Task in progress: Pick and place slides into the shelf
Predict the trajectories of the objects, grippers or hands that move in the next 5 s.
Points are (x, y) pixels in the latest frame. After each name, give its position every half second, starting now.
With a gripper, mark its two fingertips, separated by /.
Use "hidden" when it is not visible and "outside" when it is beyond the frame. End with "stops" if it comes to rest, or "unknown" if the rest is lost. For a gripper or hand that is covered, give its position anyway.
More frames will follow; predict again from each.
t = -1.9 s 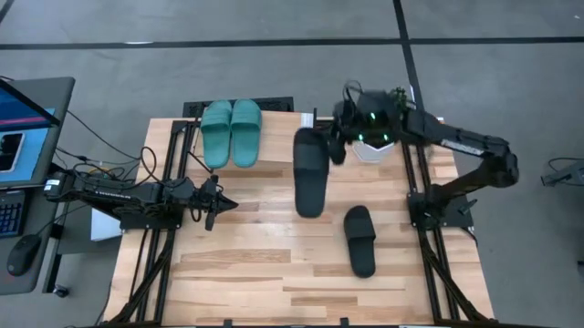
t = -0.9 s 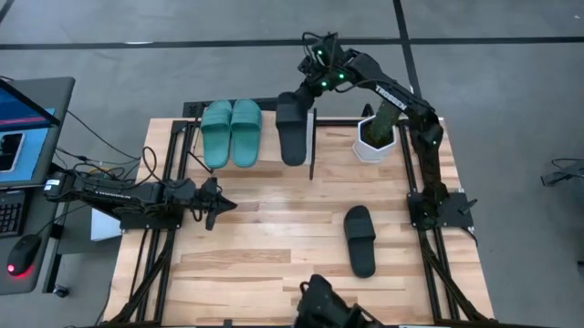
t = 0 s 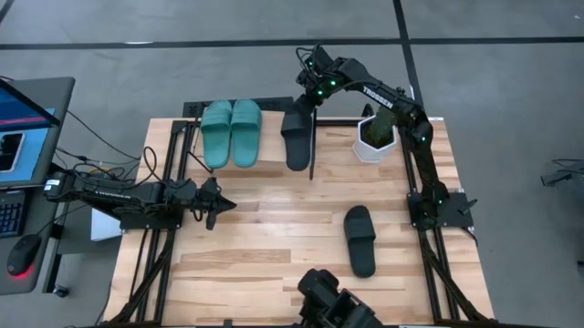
robot's right gripper: (297, 108)/(298, 108) (300, 109)/(301, 109) (299, 110)/(302, 107) (295, 109)/(302, 102) (311, 82)/(319, 77) (324, 107)/(324, 107) (319, 125)/(319, 125) (315, 127)/(315, 127) (316, 131)/(316, 131) (311, 119)/(311, 119) (334, 121)/(334, 121)

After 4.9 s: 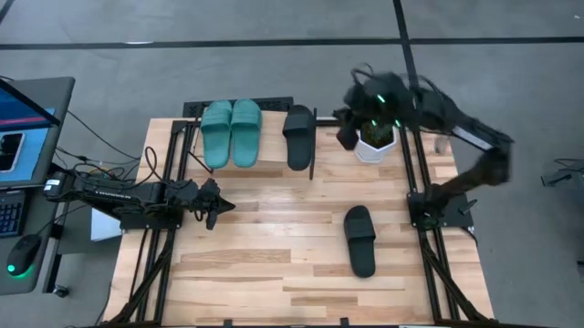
robot's right gripper: (333, 114)/(333, 114) (329, 133)/(329, 133) (320, 134)/(320, 134) (318, 134)/(318, 134) (313, 133)/(313, 133) (312, 130)/(312, 130) (312, 132)/(312, 132) (313, 129)/(313, 129) stops

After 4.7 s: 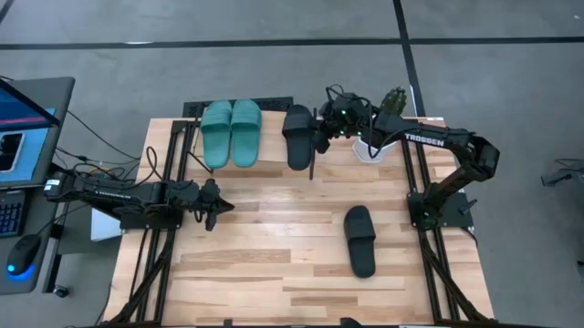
robot's right gripper: (311, 126)/(311, 126) (310, 126)/(310, 126) (311, 123)/(311, 123) (313, 132)/(313, 132) (308, 132)/(308, 132) (305, 132)/(305, 132) (308, 133)/(308, 133) (303, 131)/(307, 126) (297, 135)/(302, 127) (298, 131)/(301, 127) (302, 129)/(302, 129)

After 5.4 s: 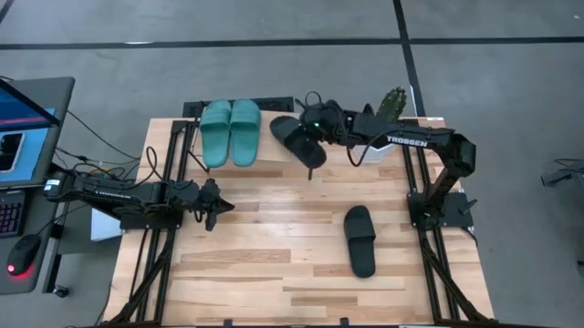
robot's right gripper: (303, 126)/(303, 126) (307, 121)/(307, 121) (303, 128)/(303, 128) (305, 128)/(305, 128) (311, 131)/(311, 131) (311, 131)/(311, 131) (308, 129)/(308, 129) (309, 130)/(310, 130) (308, 132)/(310, 132) (305, 134)/(311, 133) (299, 160)/(303, 154)

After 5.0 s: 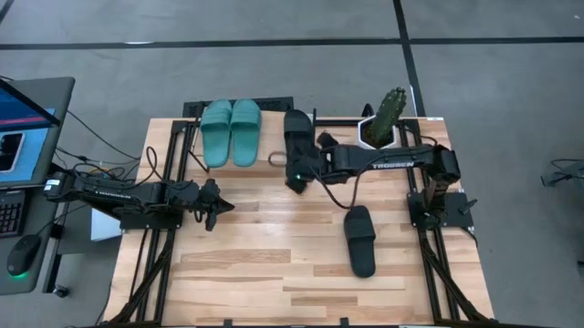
black slide sandal: (360, 241) (360, 241) (360, 241) (360, 241) (360, 241) (358, 241) (349, 241) (341, 241) (328, 228) (297, 167) (276, 118)
robot's right gripper: (299, 160)/(303, 154) (340, 195)/(343, 187) (363, 230)/(368, 224) (366, 239)/(371, 234) (369, 241)/(373, 236) (363, 238)/(367, 233) (360, 229)/(364, 224) (362, 225)/(362, 225) (331, 217)/(331, 217) (302, 159)/(302, 159) (281, 99)/(281, 99)

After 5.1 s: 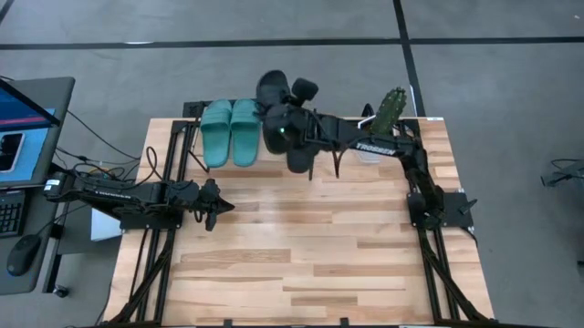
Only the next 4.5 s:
black slide sandal: (274, 111) (266, 117) (266, 124) (269, 129) (272, 133) stops
robot's right gripper: (281, 94)/(281, 94) (272, 100)/(272, 100) (272, 105)/(272, 105) (275, 112)/(275, 112) (279, 116)/(279, 116) (281, 115)/(281, 115) (279, 118)/(280, 117) (278, 120)/(281, 116) (276, 126)/(282, 116) (273, 128)/(279, 116)

